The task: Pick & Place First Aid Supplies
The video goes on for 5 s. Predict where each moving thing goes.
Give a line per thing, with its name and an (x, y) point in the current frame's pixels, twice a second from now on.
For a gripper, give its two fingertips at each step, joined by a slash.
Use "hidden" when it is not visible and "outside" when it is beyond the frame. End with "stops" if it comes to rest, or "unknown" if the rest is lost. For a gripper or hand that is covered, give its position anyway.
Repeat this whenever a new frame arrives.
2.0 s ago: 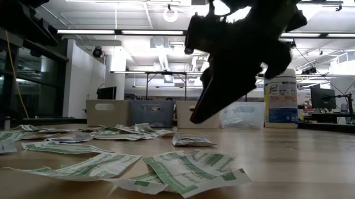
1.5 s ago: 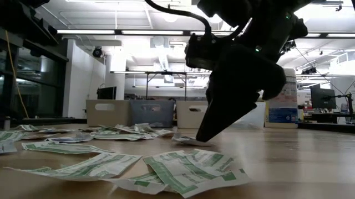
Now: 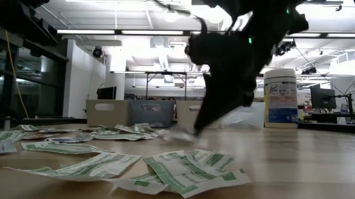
blue and white bandage packet: (179, 135) (163, 104) (164, 83) (178, 83) (189, 92) hidden hidden hidden hidden hidden hidden
robot's right gripper: (200, 128)/(200, 128) (180, 103)/(180, 103) (177, 81)/(177, 81) (187, 81)/(187, 81) (203, 92)/(203, 92) (206, 94)/(206, 94) (199, 90)/(206, 93) (189, 73)/(193, 81) (214, 63)/(219, 77) (208, 21)/(202, 52) (207, 100)/(199, 105)

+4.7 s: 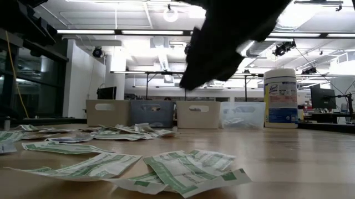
green and white bandage packet: (191, 173) (191, 173) (191, 173) (181, 171) (154, 167) (127, 163) (112, 162) (113, 165) (115, 168) (121, 158) (117, 145)
green and white bandage packet: (179, 171) (179, 171) (179, 171) (175, 170) (166, 168) (156, 166) (150, 165) (149, 164) (147, 164) (141, 159) (133, 150)
green and white bandage packet: (84, 167) (84, 167) (84, 167) (79, 167) (67, 165) (55, 163) (48, 161) (49, 161) (50, 160) (47, 157) (40, 156)
green and white bandage packet: (65, 148) (65, 148) (65, 148) (64, 148) (59, 147) (54, 146) stops
robot's right gripper: (198, 62)/(189, 82) (221, 109)/(205, 112) (196, 117)/(178, 116) (196, 164)/(171, 154) (175, 164)/(165, 155) (159, 155)/(154, 150) (135, 124)/(134, 123) (156, 139)/(151, 135) (142, 149)/(139, 143) (133, 146)/(135, 144) (134, 136)/(134, 136)

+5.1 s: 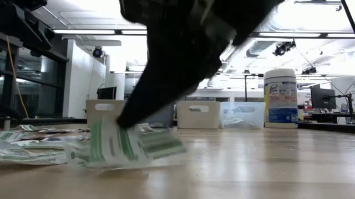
green and white bandage packet: (115, 143) (112, 120) (129, 100) (184, 86) (236, 82) (247, 83) (242, 86) (235, 105) (233, 111) (233, 114) (233, 115)
green and white bandage packet: (132, 148) (134, 156) (135, 160) stops
green and white bandage packet: (39, 156) (51, 156) (58, 156) stops
robot's left gripper: (47, 48)/(38, 43) (47, 48)/(38, 43) (47, 48)/(38, 43) (48, 48)/(38, 43) (49, 49)/(40, 44) (52, 48)/(44, 44) (54, 49)/(47, 45) (59, 51)/(55, 47) stops
robot's right gripper: (130, 120)/(130, 121) (127, 103)/(127, 103) (138, 87)/(138, 87) (192, 81)/(192, 81) (251, 78)/(251, 78) (258, 80)/(258, 80) (246, 83)/(246, 83) (236, 99)/(236, 99) (234, 103)/(235, 103) (233, 101)/(235, 101) (220, 68)/(221, 72)

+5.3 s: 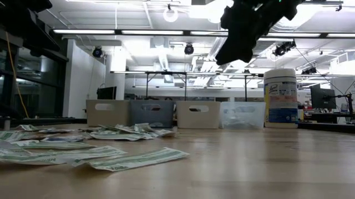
green and white bandage packet: (29, 128) (29, 128) (29, 128) (29, 128) (29, 128) (29, 128) (29, 128) (28, 129) (28, 129) (46, 118) (93, 90)
robot's left gripper: (57, 50)/(51, 45) (49, 46)/(41, 41) (50, 32)/(38, 24) (37, 81)/(22, 77) (27, 103)/(27, 100) (21, 113)/(31, 114) (14, 123)/(28, 126) outside/(16, 138) (0, 137)/(9, 138) (31, 130)/(31, 130) (78, 102)/(79, 102)
robot's right gripper: (217, 60)/(218, 64) (225, 38)/(226, 47) (216, 40)/(217, 52) (214, 52)/(218, 60) (214, 51)/(217, 60) (207, 36)/(209, 46) (204, 22)/(205, 34) (208, 21)/(206, 33) (207, 22)/(206, 33) (205, 23)/(204, 35) (189, 5)/(190, 19)

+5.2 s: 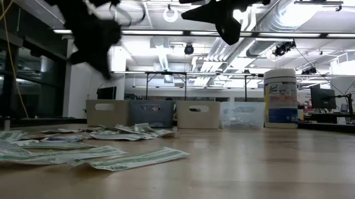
green and white bandage packet: (112, 78) (155, 30) (163, 23) (167, 23) (170, 23) (171, 23) (180, 38) (214, 68) (229, 86) (230, 97) (233, 108)
robot's left gripper: (112, 76)/(112, 76) (150, 32)/(150, 32) (159, 25)/(159, 25) (166, 23)/(166, 23) (167, 22)/(167, 22) (164, 24)/(165, 23) (138, 24)/(139, 20) (122, 14)/(121, 10) (115, 18)/(111, 14) (104, 4)/outside outside
robot's right gripper: (182, 2)/(183, 15) (172, 6)/(176, 21) (172, 9)/(178, 22) (171, 13)/(178, 26) (174, 19)/(177, 24) (175, 23)/(175, 23) (186, 37)/(186, 37) (220, 66)/(220, 66) (235, 83)/(235, 83) (237, 96)/(237, 96) (234, 98)/(238, 99)

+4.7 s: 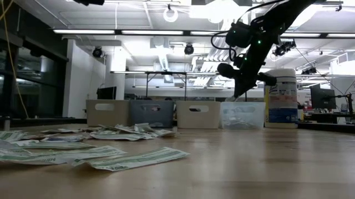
green and white bandage packet: (231, 101) (234, 113) stops
robot's left gripper: (102, 0)/outside (95, 2)/outside (79, 25)/(70, 18) (81, 36)/(72, 32) (102, 78)/(91, 80) (137, 116)/(126, 121) (149, 120)/(139, 126) (151, 119)/(141, 125) (149, 124)/(138, 130) (152, 127)/(141, 133) (146, 130)/(144, 131)
robot's right gripper: (236, 97)/(236, 97) (231, 94)/(237, 96) (205, 67)/(210, 72) (199, 55)/(203, 60) (213, 53)/(217, 58) (218, 39)/(222, 44) (219, 36)/(223, 42) stops

